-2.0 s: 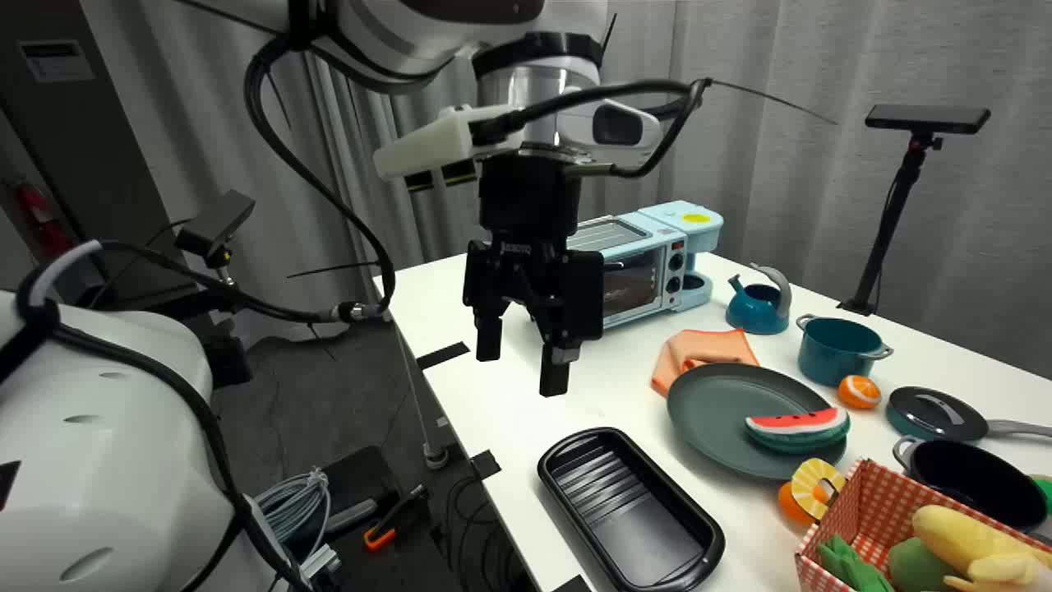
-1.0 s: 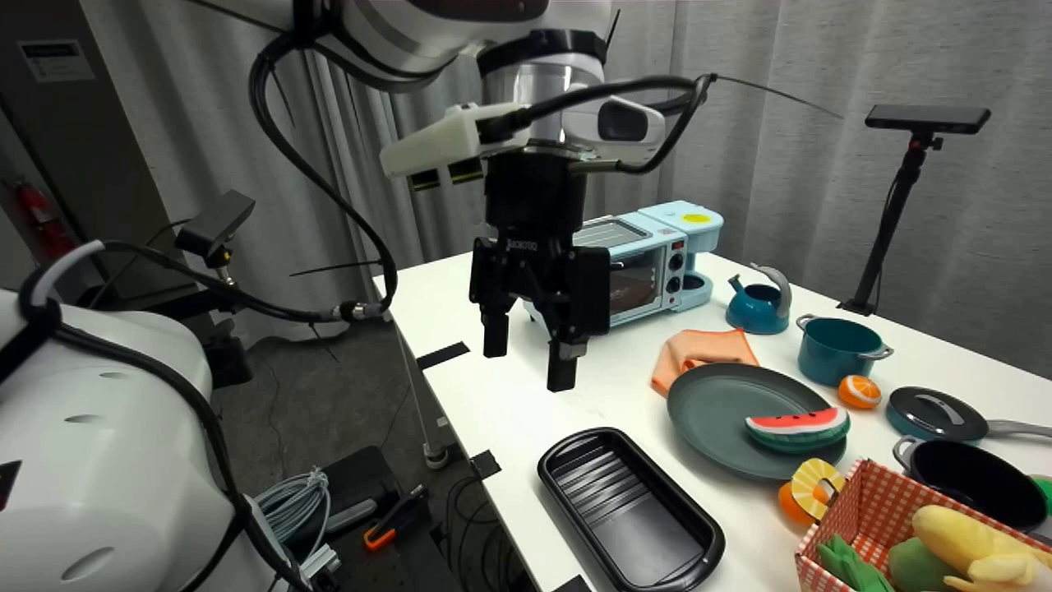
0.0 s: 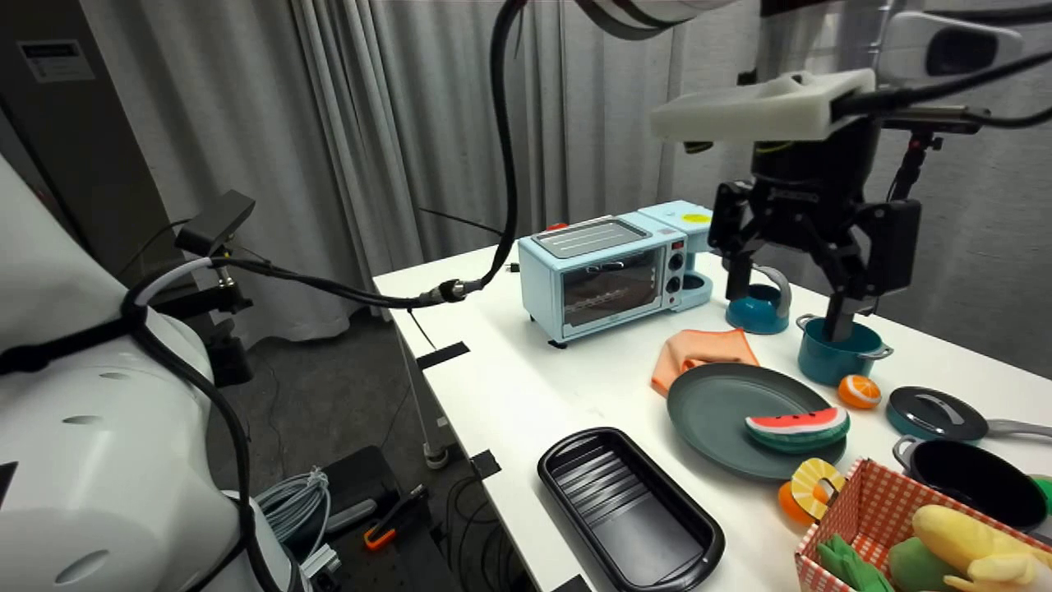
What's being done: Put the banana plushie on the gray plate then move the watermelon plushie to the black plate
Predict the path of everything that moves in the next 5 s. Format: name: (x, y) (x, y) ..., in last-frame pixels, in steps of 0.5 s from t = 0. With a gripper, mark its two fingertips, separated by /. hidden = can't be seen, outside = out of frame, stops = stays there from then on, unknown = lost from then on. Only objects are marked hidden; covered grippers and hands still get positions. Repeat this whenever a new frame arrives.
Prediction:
yellow banana plushie: (991, 553) (991, 553) (991, 553) (991, 553) (991, 553) (991, 553) (991, 553) (983, 562) (997, 560) (1013, 502) (979, 411)
black two-finger gripper: (735, 298)/(833, 337) (783, 310)/(885, 355) (831, 322)/(936, 373) (877, 337)/(985, 394) (887, 393)/(995, 458) (909, 463)/(1022, 541) (920, 488)/(1026, 568) (935, 517)/(995, 573) (973, 528)/(999, 559) (1005, 478)/(1018, 496) (961, 391)/(973, 406)

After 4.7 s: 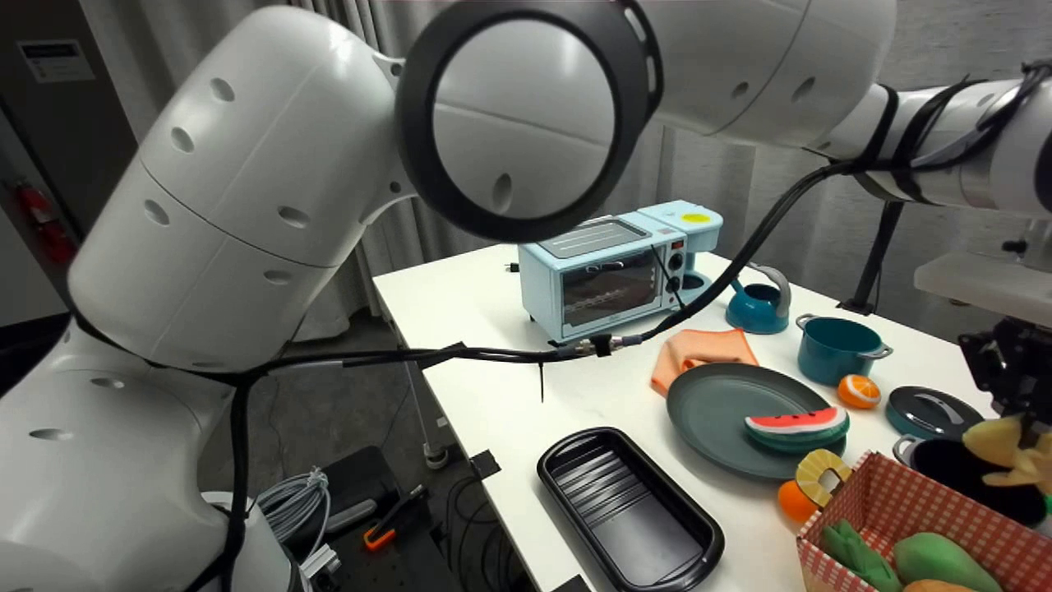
yellow banana plushie: (1019, 454) (944, 374) (865, 356) (789, 344) (758, 354) (730, 366) (705, 390) stops
black two-finger gripper: (1014, 431)/(1027, 447) (914, 357)/(926, 370) (838, 344)/(849, 355) (767, 336)/(777, 346) (736, 345)/(746, 355) (709, 339)/(738, 355) (706, 333)/(758, 353) (724, 335)/(786, 361) (738, 344)/(800, 373) (746, 351)/(807, 383) (759, 361)/(819, 395)

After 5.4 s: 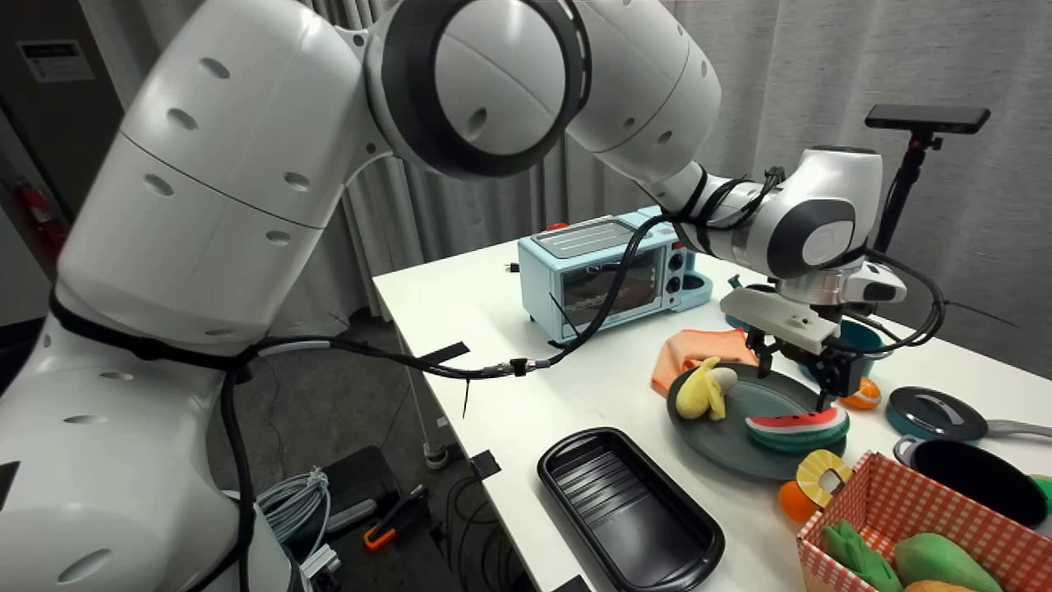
watermelon slice plushie: (797, 429) (796, 432) (797, 424) (772, 420) (744, 416) (721, 425) (706, 448) (679, 460) (651, 471) (660, 516) (663, 524)
black two-finger gripper: (761, 377)/(820, 411) (769, 412)/(825, 447) (801, 410)/(825, 432) (782, 407)/(800, 425) (756, 404)/(770, 420) (733, 413)/(747, 428) (716, 436)/(730, 449) (691, 448)/(707, 463) (663, 451)/(684, 467) (663, 459)/(711, 480) (689, 425)/(747, 461)

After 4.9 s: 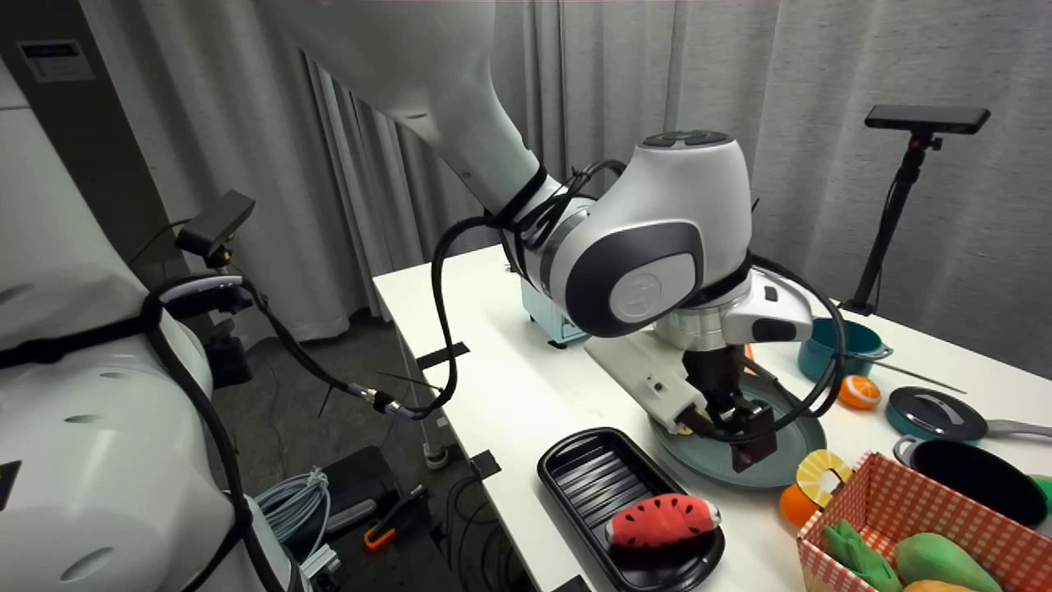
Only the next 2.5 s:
black two-finger gripper: (685, 431)/(743, 467) (711, 385)/(772, 423) (720, 372)/(781, 409) stops

